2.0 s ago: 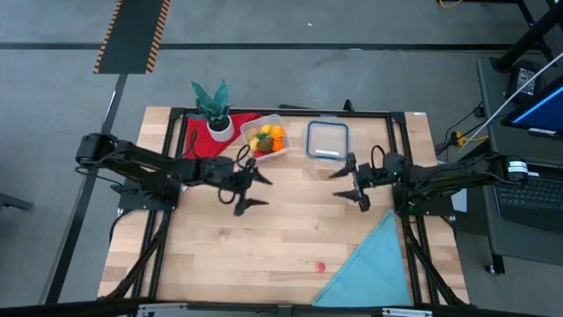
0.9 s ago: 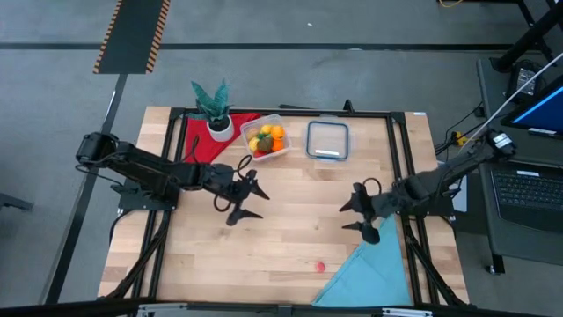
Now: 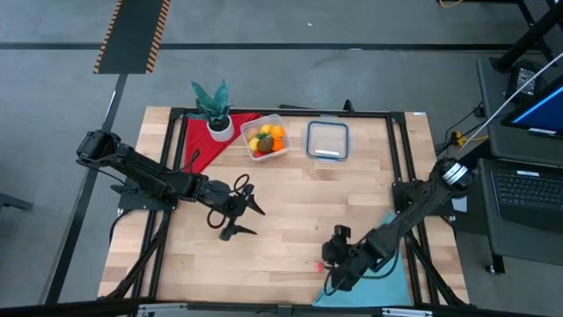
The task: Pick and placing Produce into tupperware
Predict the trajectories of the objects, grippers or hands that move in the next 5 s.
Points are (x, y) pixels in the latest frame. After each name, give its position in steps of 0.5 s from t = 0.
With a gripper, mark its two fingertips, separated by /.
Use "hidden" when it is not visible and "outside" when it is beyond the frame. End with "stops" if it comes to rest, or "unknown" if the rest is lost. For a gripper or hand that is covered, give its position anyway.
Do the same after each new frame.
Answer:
small pink-red fruit: (320, 267) (320, 267) (320, 267) (320, 267) (318, 263) (313, 247) (307, 232) (303, 220) (299, 208) (295, 197) (289, 189)
robot's left gripper: (265, 215)/(257, 233) (262, 216)/(254, 234) (261, 216)/(253, 234) (261, 216)/(253, 233) (261, 216)/(253, 233) (261, 216)/(253, 233) (264, 204)/(256, 222) (260, 203)/(250, 221) (260, 200)/(251, 218) (263, 187)/(258, 206) (263, 177)/(261, 196)
robot's right gripper: (325, 265)/(327, 248) (323, 270)/(325, 254) (321, 272)/(323, 256) (321, 273)/(323, 257) (321, 267)/(323, 260) (317, 262)/(318, 258) (305, 230)/(306, 227) (302, 221)/(303, 218) (299, 209)/(299, 206) (293, 197)/(293, 194) (284, 192)/(284, 189)

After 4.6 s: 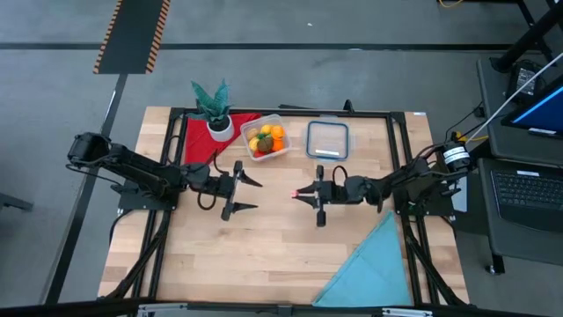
small pink-red fruit: (295, 195) (288, 187) (282, 181) (281, 180) (282, 180) (282, 180) (282, 180) (282, 180) (282, 180) (278, 174) (273, 162)
robot's left gripper: (263, 187)/(258, 206) (264, 174)/(262, 192) (271, 174)/(270, 193) (280, 174)/(279, 192) (281, 174)/(280, 187) (281, 178)/(280, 184) (281, 179)/(280, 184) (281, 178)/(280, 184) (280, 181)/(280, 181) (280, 178)/(280, 178) (276, 167)/(276, 167)
robot's right gripper: (293, 197)/(293, 194) (282, 191)/(282, 188) (280, 182)/(280, 180) (280, 183)/(280, 180) (280, 183)/(280, 180) (280, 183)/(280, 180) (280, 183)/(280, 180) (280, 182)/(280, 179) (280, 183)/(280, 180) (279, 186)/(280, 174) (284, 183)/(286, 167)

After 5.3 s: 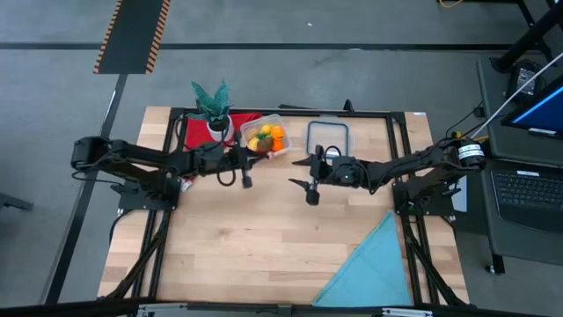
small pink-red fruit: (269, 155) (262, 144) (262, 144) (261, 137) hidden hidden hidden hidden hidden hidden (254, 132)
robot's left gripper: (269, 156)/(269, 156) (261, 143)/(261, 143) (260, 143)/(260, 143) (264, 132)/(264, 132) (263, 123)/(263, 123) (260, 126)/(260, 126) (259, 128)/(260, 131) (260, 125)/(262, 133) (263, 148)/(263, 155) (232, 159)/(231, 169) (217, 164)/(216, 172)
robot's right gripper: (289, 180)/(292, 165) (292, 167)/(298, 154) (292, 168)/(298, 154) (294, 169)/(299, 156) (295, 169)/(301, 156) (296, 165)/(302, 152) (296, 165)/(302, 152) (296, 165)/(302, 152) (297, 171)/(301, 157) (307, 169)/(310, 154) (329, 170)/(331, 154)

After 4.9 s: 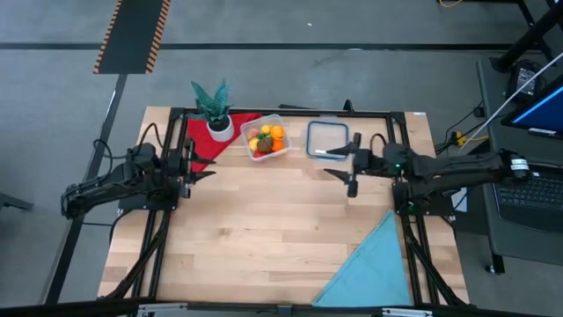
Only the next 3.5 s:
robot's left gripper: (217, 163)/(216, 171) (222, 167)/(222, 173) (222, 155)/(223, 159) stops
robot's right gripper: (323, 169)/(325, 153) (342, 173)/(344, 157) (346, 171)/(348, 157) (345, 173)/(347, 159) (348, 179)/(348, 164) (358, 198)/(353, 182) stops

